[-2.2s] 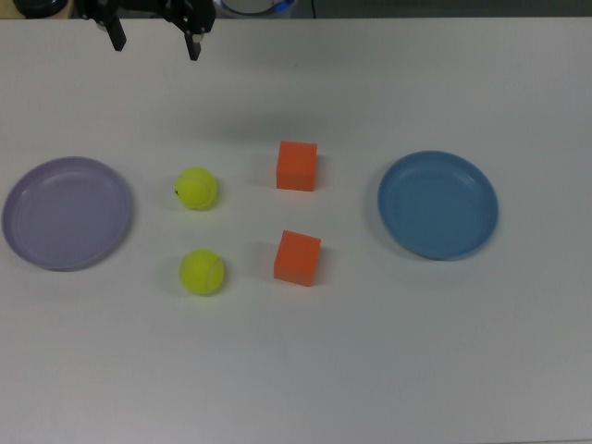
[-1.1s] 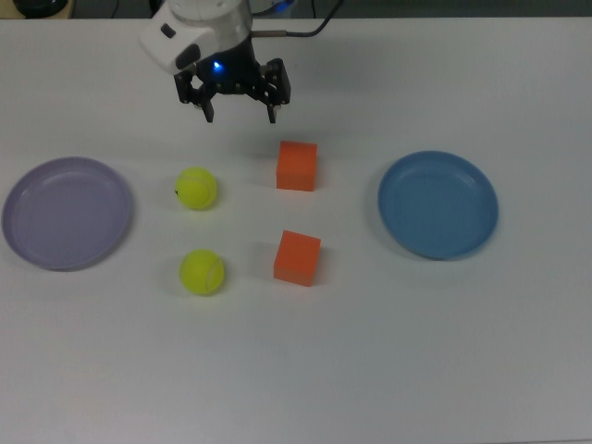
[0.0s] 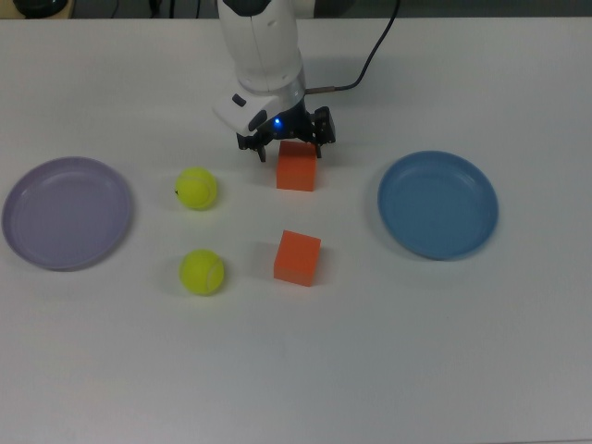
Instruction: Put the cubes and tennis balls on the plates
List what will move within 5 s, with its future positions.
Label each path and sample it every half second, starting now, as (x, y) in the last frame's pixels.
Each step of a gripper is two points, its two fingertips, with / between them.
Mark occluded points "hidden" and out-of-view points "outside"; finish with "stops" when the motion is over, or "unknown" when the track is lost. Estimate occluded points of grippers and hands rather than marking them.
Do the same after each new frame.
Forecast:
orange cube: (297, 166) (297, 166) (302, 172) (376, 158) (410, 171) (417, 193) stops
gripper: (266, 158)/(317, 154) (273, 165)/(323, 161) (287, 172)/(322, 170) (358, 162)/(397, 154) (391, 179)/(428, 172) (400, 196)/(435, 189) (398, 192)/(451, 184) (355, 203)/(416, 205) (272, 212)/(331, 224) (268, 208)/(327, 218) (272, 218)/(328, 226)

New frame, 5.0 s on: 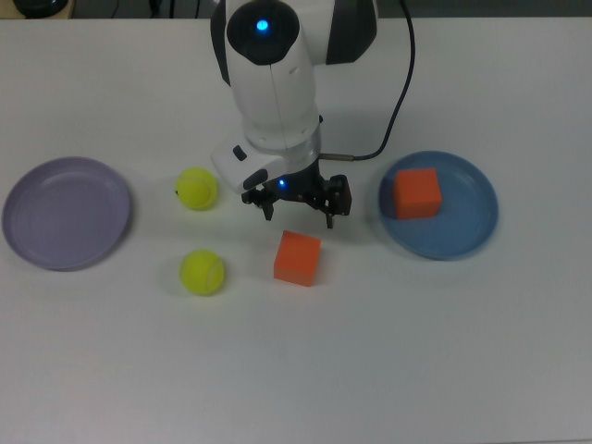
orange cube: (297, 258) (297, 258) (297, 258) (299, 258) (314, 257) (417, 193) (435, 178) (430, 175) (425, 174) stops
gripper: (272, 217)/(328, 225) (274, 232)/(329, 239) (267, 239)/(321, 246) (275, 252)/(327, 259) (299, 254)/(338, 256) (402, 187)/(442, 181) (412, 176)/(449, 169) (406, 176)/(442, 170) (388, 156)/(444, 151) (291, 97)/(356, 100) (200, 93)/(263, 103)

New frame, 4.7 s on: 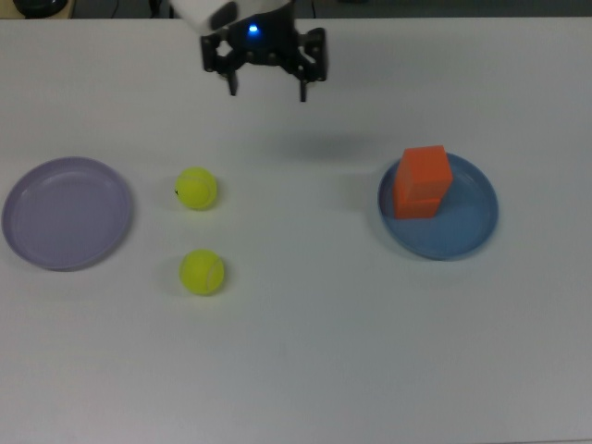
yellow tennis ball: (196, 189) (196, 189) (196, 189) (196, 189) (195, 188) (191, 187) (175, 187) (117, 181) (85, 185) (95, 195) (104, 198)
gripper: (239, 91)/(303, 97) (186, 106)/(246, 118) (168, 133)/(221, 148) (157, 159)/(206, 175) (161, 165)/(209, 181) (162, 176)/(209, 190) (171, 185)/(205, 195) (109, 185)/(146, 197) (71, 186)/(105, 200) (68, 187)/(113, 205) (72, 199)/(126, 215)

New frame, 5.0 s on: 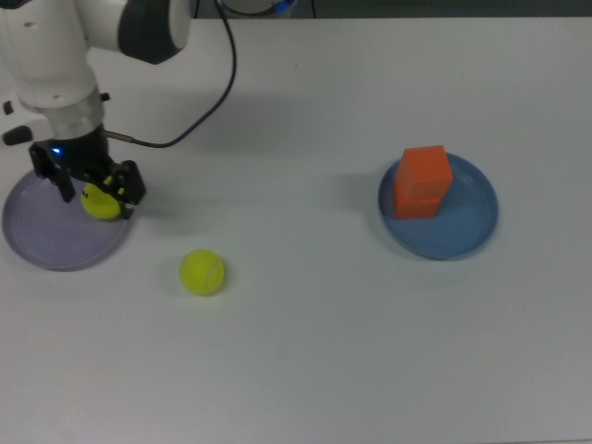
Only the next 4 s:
yellow tennis ball: (202, 272) (202, 272) (202, 272) (196, 269) (135, 252) (80, 231) (50, 217) (36, 223) (29, 232)
gripper: (72, 199)/(126, 215) (152, 232)/(209, 241) (172, 262)/(226, 268) (189, 273)/(229, 277) (157, 270)/(198, 276) (53, 223)/(91, 236) (44, 205)/(80, 219) (51, 132)/(107, 151) (152, 77)/(218, 89)

